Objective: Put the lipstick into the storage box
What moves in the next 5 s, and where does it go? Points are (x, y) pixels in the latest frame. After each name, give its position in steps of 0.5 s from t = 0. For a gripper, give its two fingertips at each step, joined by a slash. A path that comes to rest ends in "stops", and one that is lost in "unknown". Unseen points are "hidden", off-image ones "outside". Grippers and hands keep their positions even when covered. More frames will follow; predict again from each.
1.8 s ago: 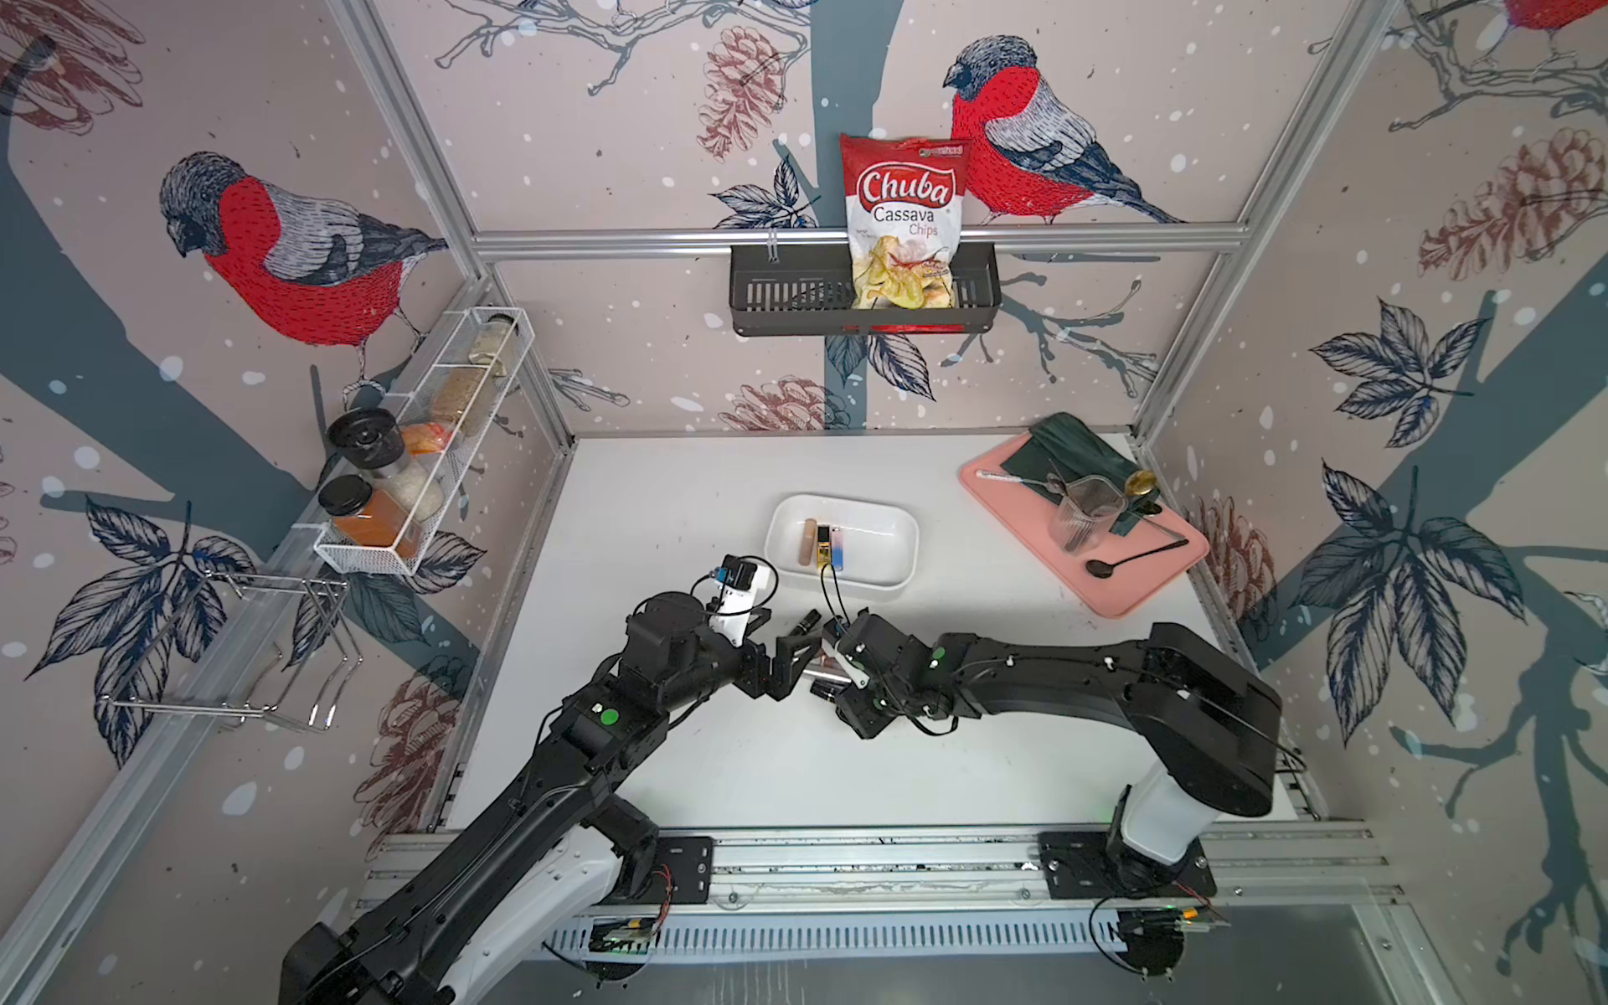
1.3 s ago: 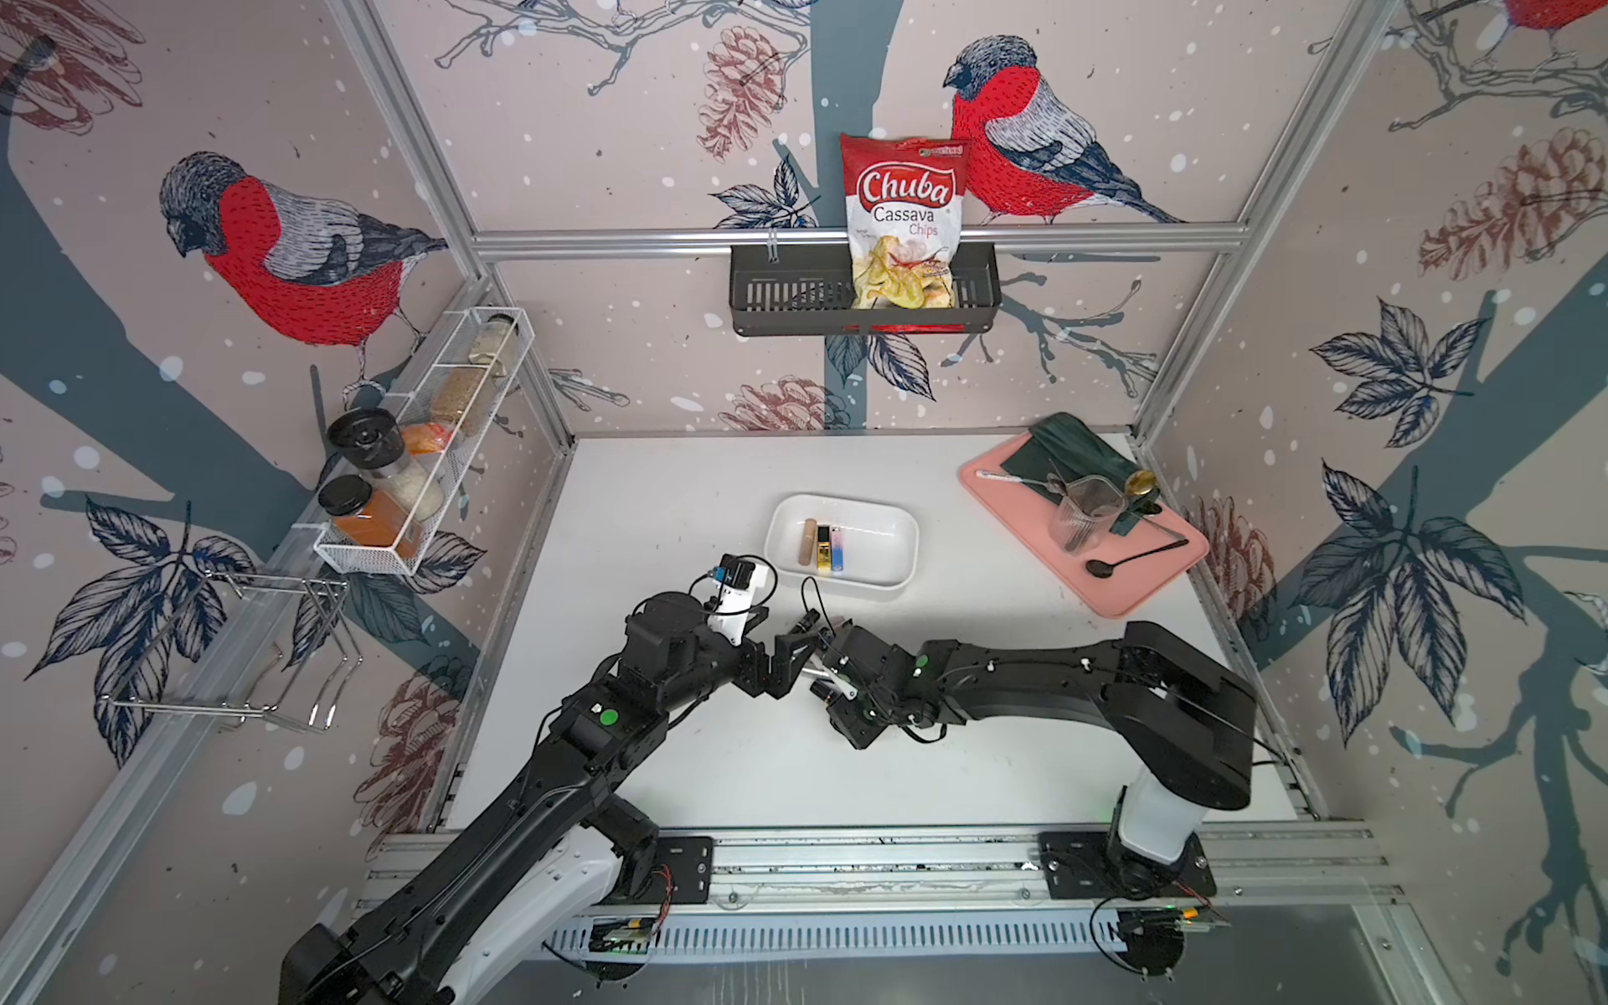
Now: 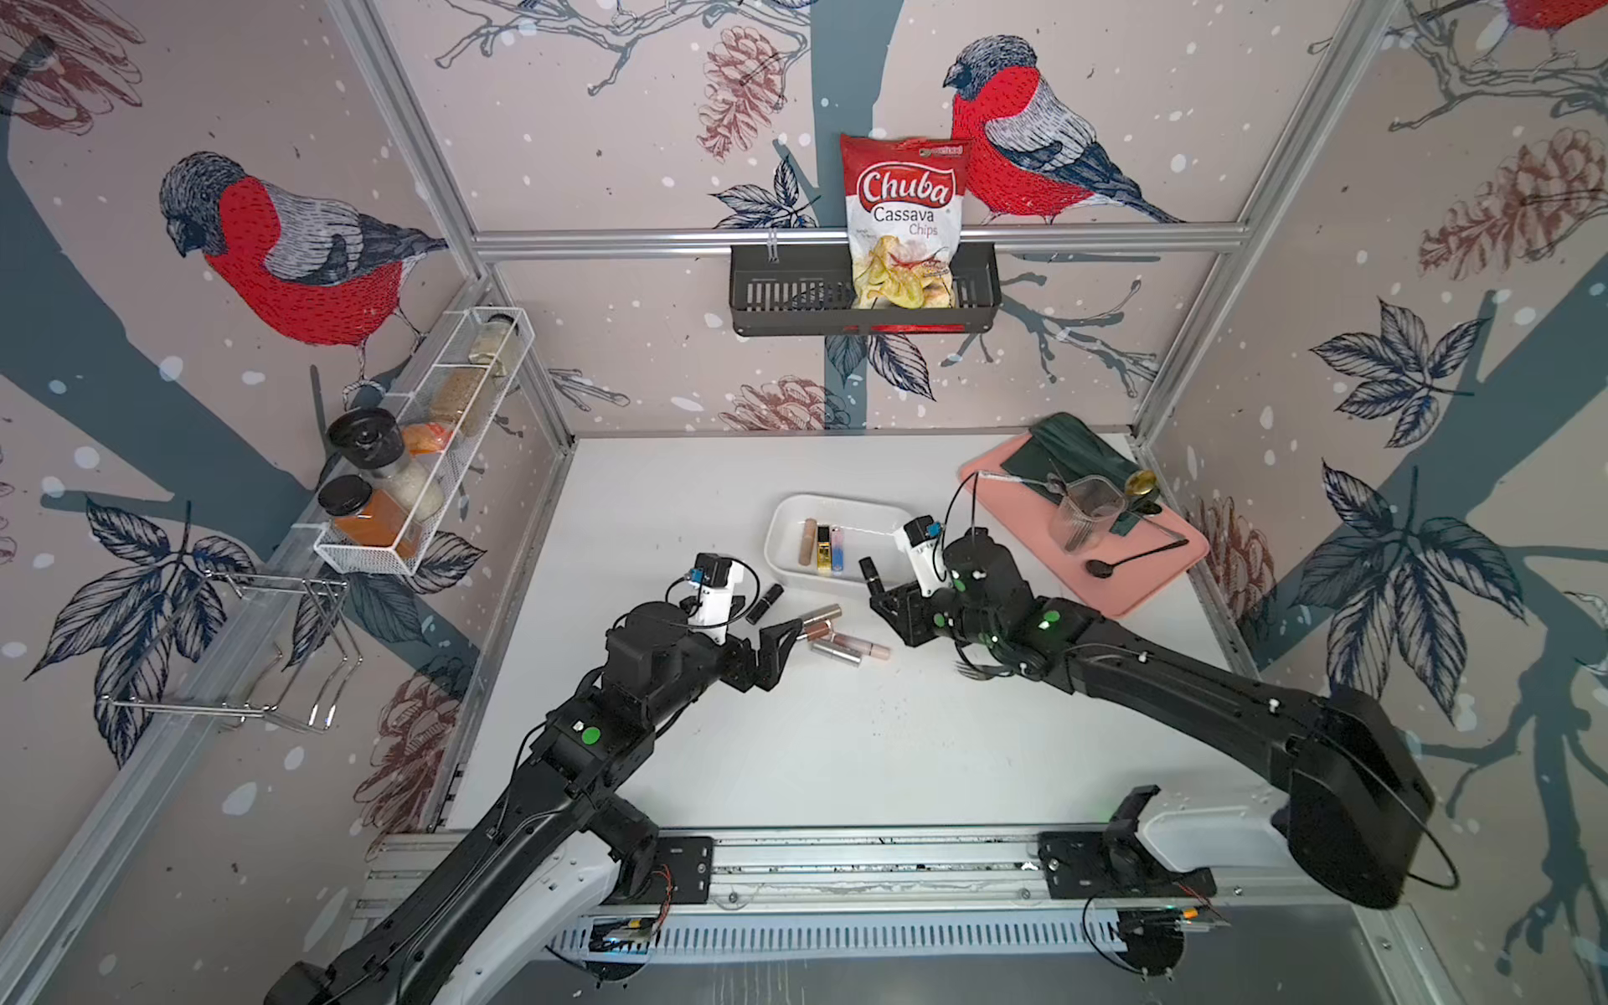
black lipstick: (872, 578) (864, 520) (855, 536) (864, 560) (887, 558) (902, 558) stops
black lipstick: (764, 603) hidden hidden hidden hidden hidden hidden hidden hidden hidden (887, 558)
pale pink lip gloss tube: (862, 646) (864, 631) (870, 614) stops
robot's left gripper: (743, 599)/(798, 623) (691, 567)/(748, 572) (692, 572)/(743, 578) (694, 571)/(740, 576) (699, 571)/(717, 573) (700, 569)/(713, 570) (757, 513)/(770, 513) (853, 514)/(866, 514) (870, 543)/(882, 544) (868, 554)/(880, 555) (865, 540)/(888, 542)
robot's right gripper: (873, 602)/(883, 598) (863, 539)/(873, 540) (847, 547)/(866, 549) (853, 534)/(883, 537) (886, 544)/(917, 545) (909, 557)/(941, 558) (922, 589)/(954, 590) (930, 603)/(961, 603) stops

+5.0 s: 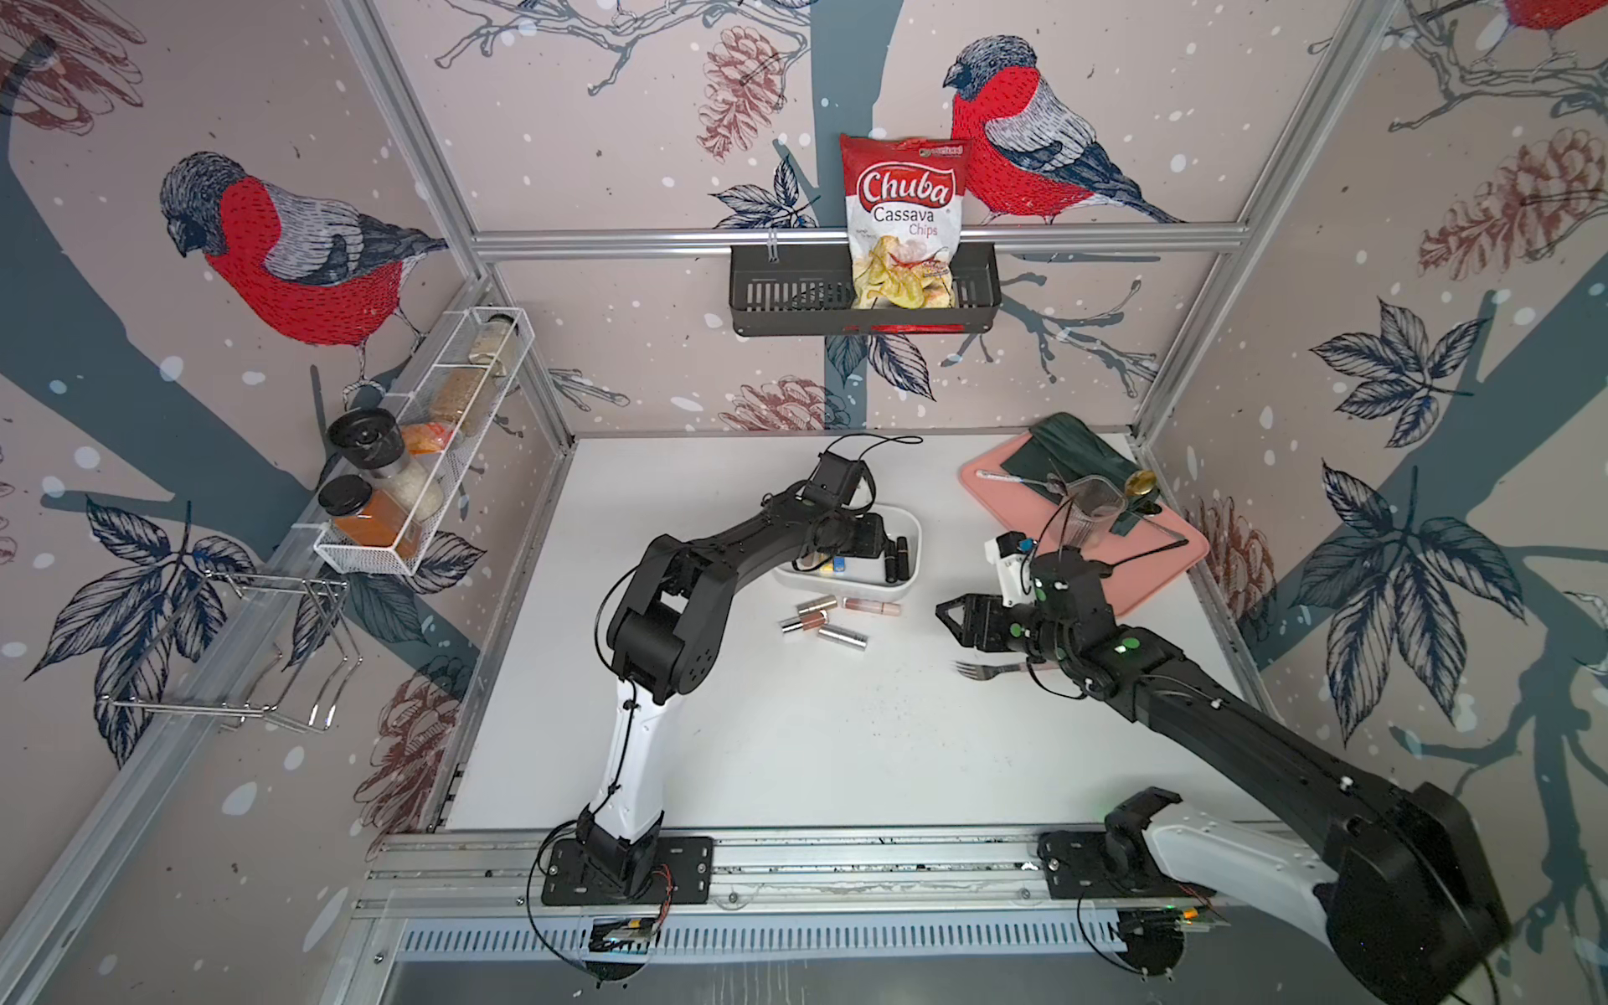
silver lipstick: (842, 638) (842, 638) hidden hidden hidden hidden (849, 595) hidden hidden (868, 558) (877, 562)
robot's left gripper: (865, 541)/(888, 542) (815, 522)/(850, 528) (748, 582)/(791, 592) (743, 591)/(788, 604) (741, 589)/(787, 603) (741, 590)/(786, 604) (742, 595)/(786, 609) (757, 606)/(800, 625) (765, 615)/(808, 637) (769, 620)/(811, 643) (770, 625)/(813, 650)
robot's right gripper: (937, 610)/(969, 611) (866, 643)/(899, 632) (833, 654)/(865, 635) (824, 657)/(856, 636) (828, 658)/(850, 640) (832, 661)/(843, 651) (856, 592)/(868, 587) (869, 526)/(881, 526) (864, 545)/(876, 545) (859, 547)/(882, 547) (847, 533)/(874, 530)

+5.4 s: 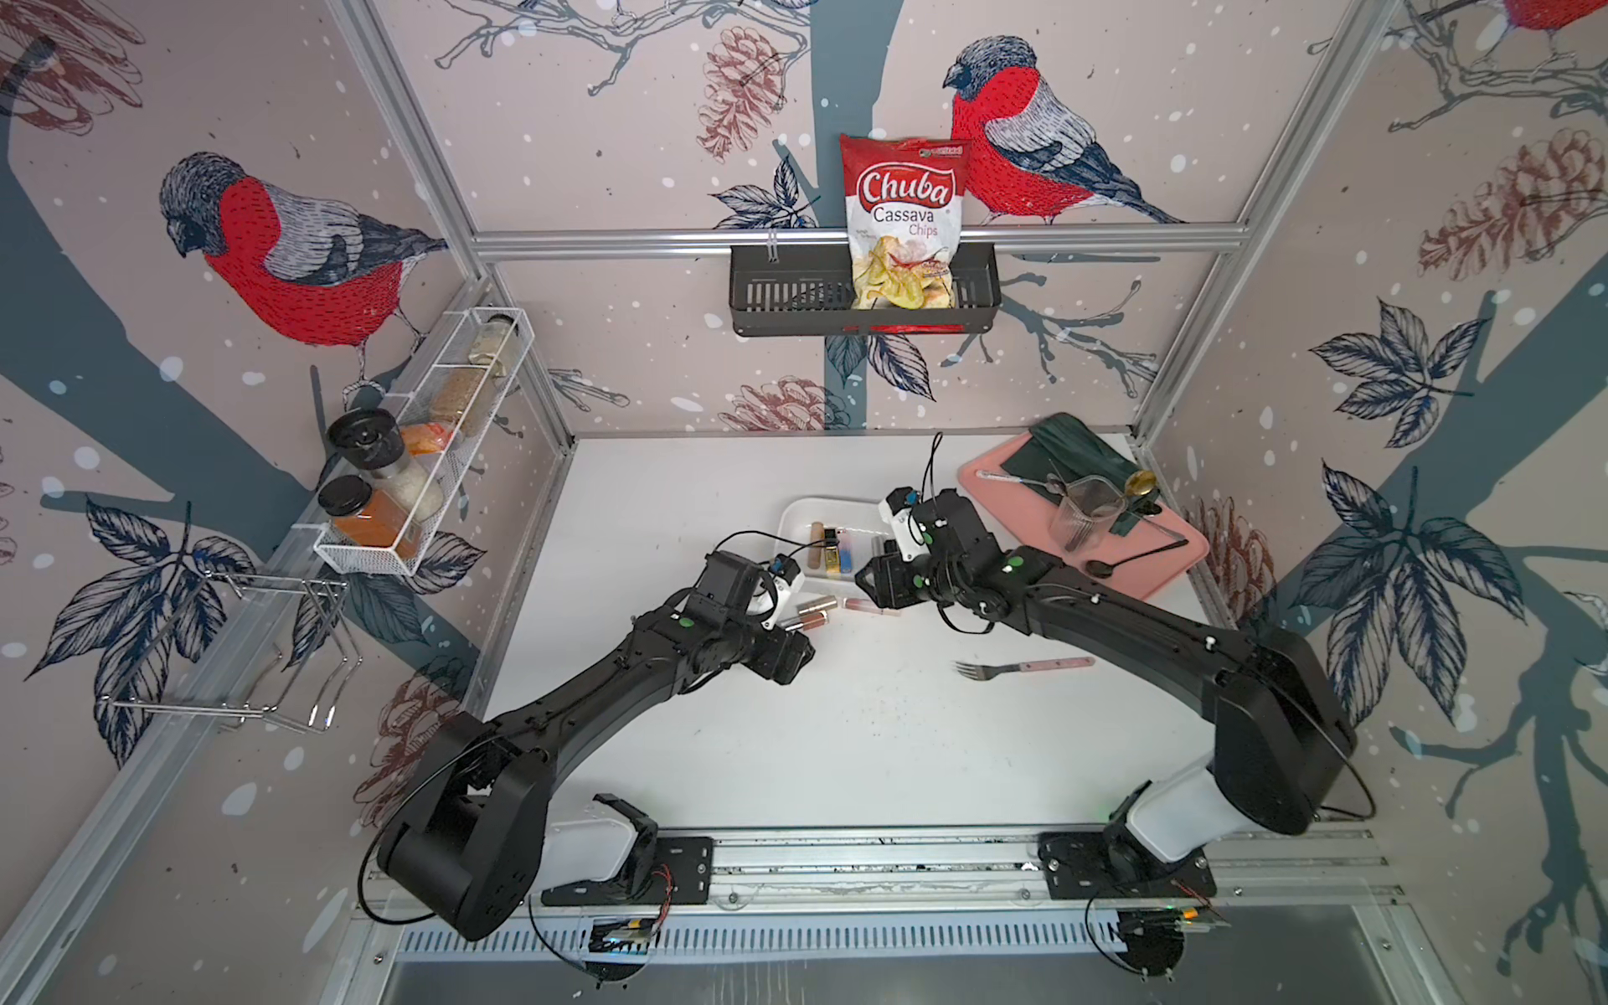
pink and silver lipstick: (804, 623) (804, 623) hidden (819, 621) (823, 622) (832, 629) (846, 608) (858, 591) (862, 583) (864, 576) (866, 562)
robot's left gripper: (771, 630)/(812, 654) (776, 619)/(815, 642) (784, 620)/(818, 642) (793, 629)/(817, 646) (802, 639)/(817, 651) (815, 643)/(825, 652) (838, 628)/(848, 635) (858, 597)/(867, 602) (861, 597)/(868, 601) (855, 592)/(862, 597) (792, 527)/(825, 539)
robot's right gripper: (856, 579)/(885, 573) (878, 610)/(907, 604) (896, 610)/(926, 605) (900, 609)/(929, 604) (899, 607)/(929, 603) (904, 604)/(934, 600) (914, 610)/(939, 609) (876, 592)/(892, 587) (852, 580)/(861, 576) (851, 575)/(856, 573) (877, 521)/(885, 523)

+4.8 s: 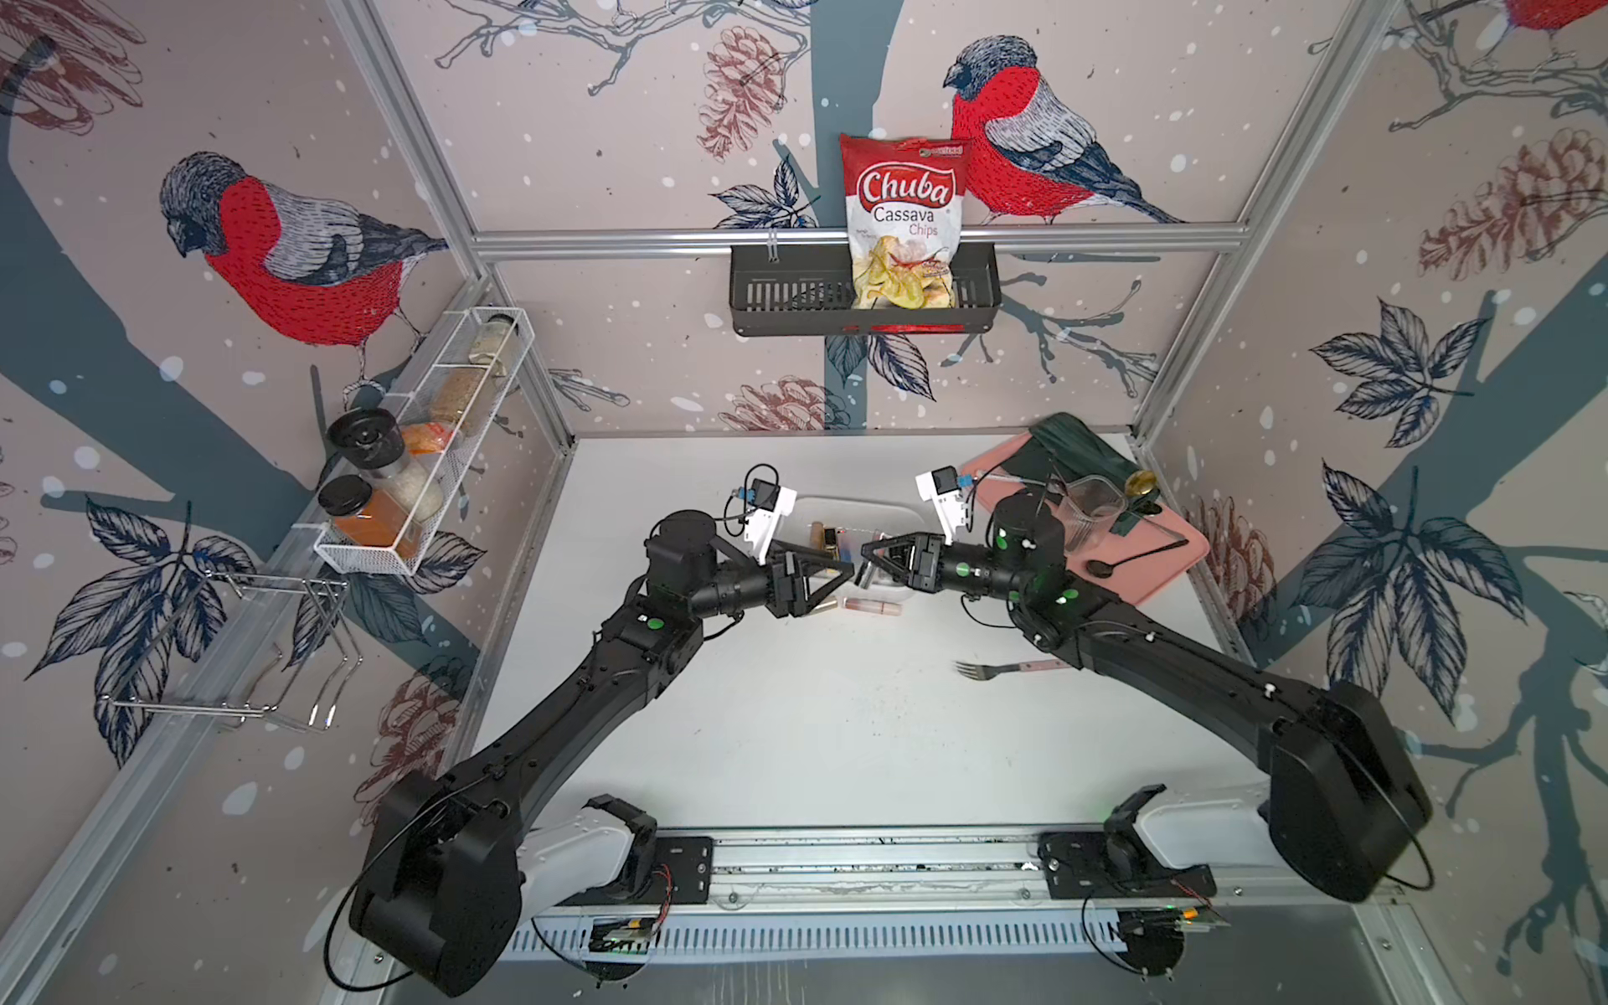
robot's left gripper: (831, 557)/(851, 569) (766, 561)/(806, 573) (764, 586)/(804, 601) (784, 604)/(822, 624) (787, 613)/(825, 632) (792, 614)/(828, 631) (796, 612)/(827, 629) (787, 605)/(820, 623) (800, 600)/(829, 616) (815, 605)/(831, 615) (816, 619)/(827, 626)
robot's right gripper: (864, 549)/(870, 548) (871, 527)/(882, 529) (854, 555)/(866, 557) (861, 549)/(887, 549) (891, 608)/(922, 604) (900, 606)/(931, 602) stops

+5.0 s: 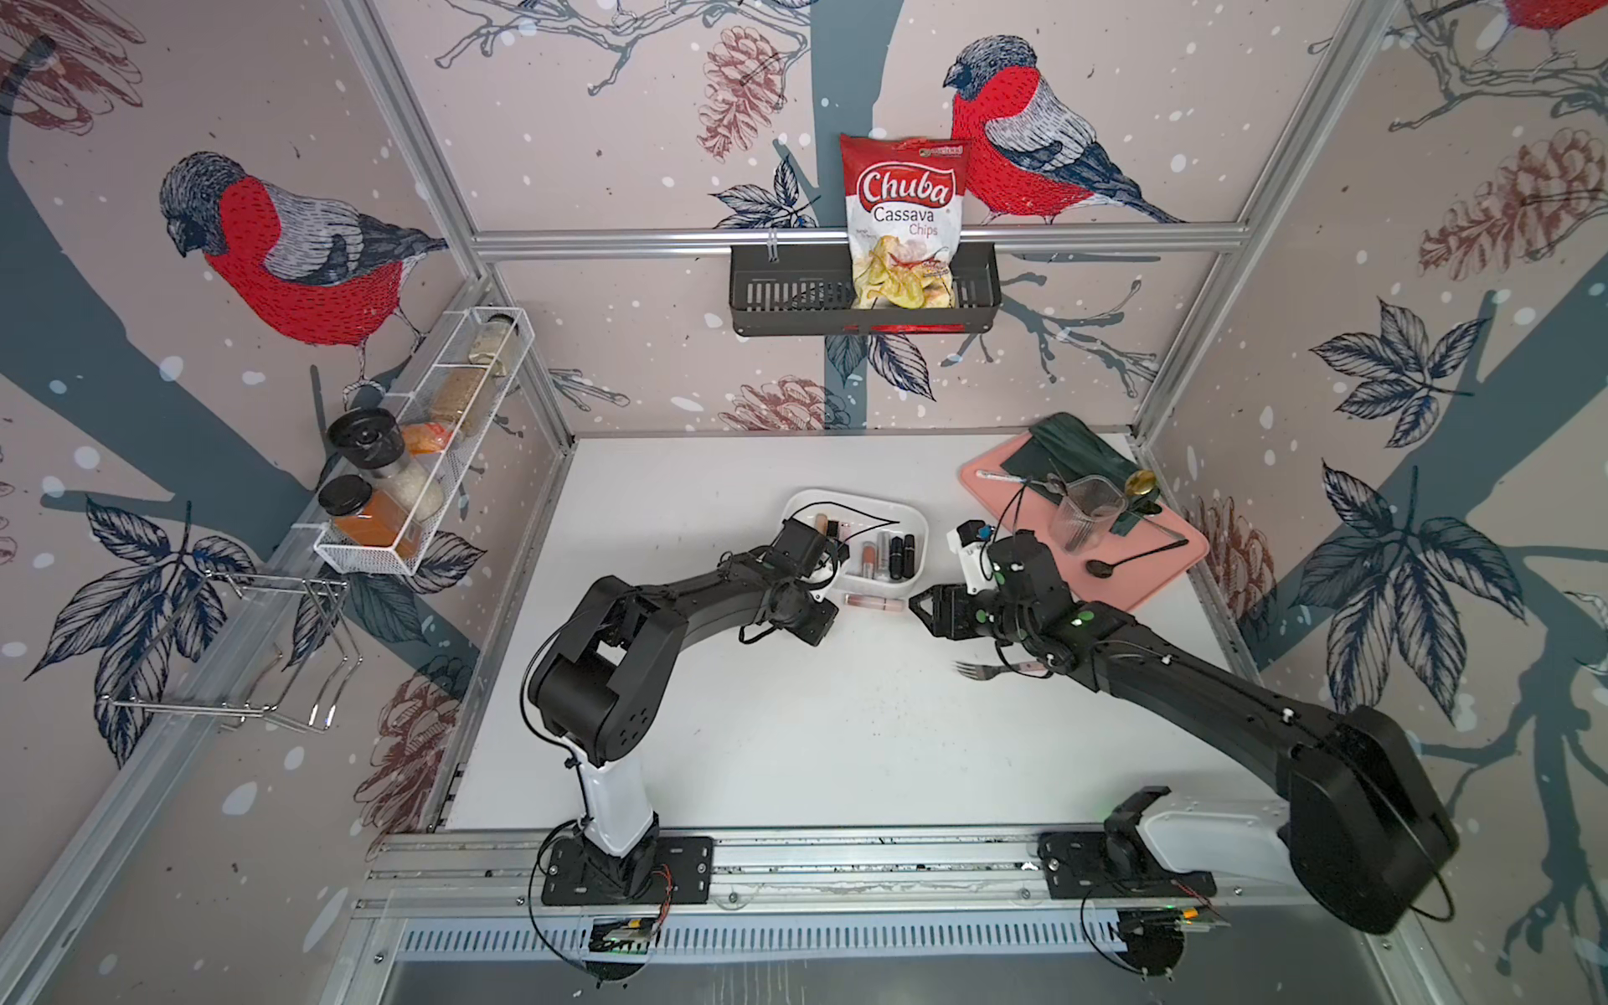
robot's left gripper: (816, 619)/(827, 626) (831, 586)/(842, 592) (859, 526)/(870, 529) (862, 542)/(874, 545) (850, 542)/(879, 549) (813, 533)/(850, 544) (734, 582)/(789, 608) (747, 585)/(799, 613) stops
robot's right gripper: (911, 603)/(942, 600) (914, 602)/(944, 601) (930, 595)/(959, 595) (943, 603)/(972, 604) (920, 614)/(949, 614) (899, 609)/(931, 608) (888, 613)/(919, 611) (871, 608)/(901, 604) (855, 624)/(887, 614) (838, 624)/(870, 608) (841, 630)/(858, 619)

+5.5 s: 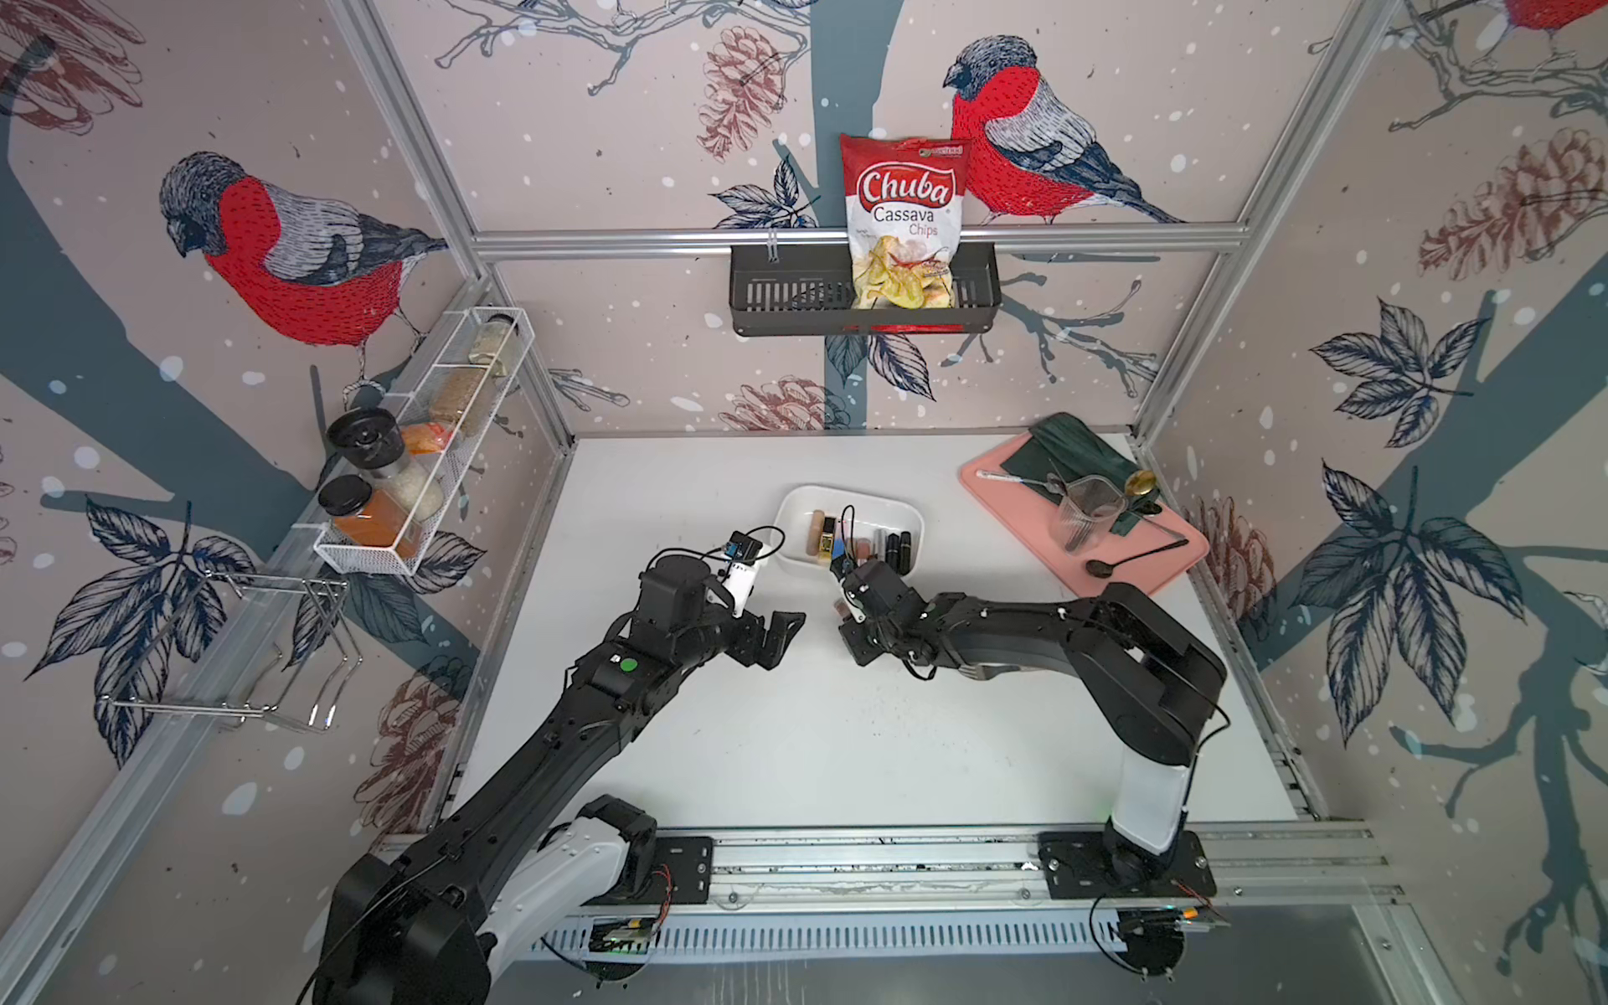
pale pink lip gloss tube: (849, 618) (871, 552) (870, 529) stops
robot's left gripper: (752, 589)/(802, 618) (741, 580)/(795, 606) (727, 577)/(784, 601) (725, 578)/(783, 601) (719, 574)/(778, 597) (689, 586)/(752, 605) (674, 580)/(740, 594) (666, 582)/(733, 593) (641, 582)/(708, 583) (620, 580)/(682, 573) (613, 571)/(673, 562)
robot's right gripper: (848, 629)/(858, 622) (865, 569)/(876, 566) (876, 516)/(888, 518) (878, 521)/(898, 526) (929, 507)/(964, 511) (1013, 544)/(1069, 544) (1063, 543)/(1129, 551) (1077, 564)/(1141, 580) (1067, 572)/(1130, 584) (1067, 553)/(1129, 564) (1065, 554)/(1128, 565)

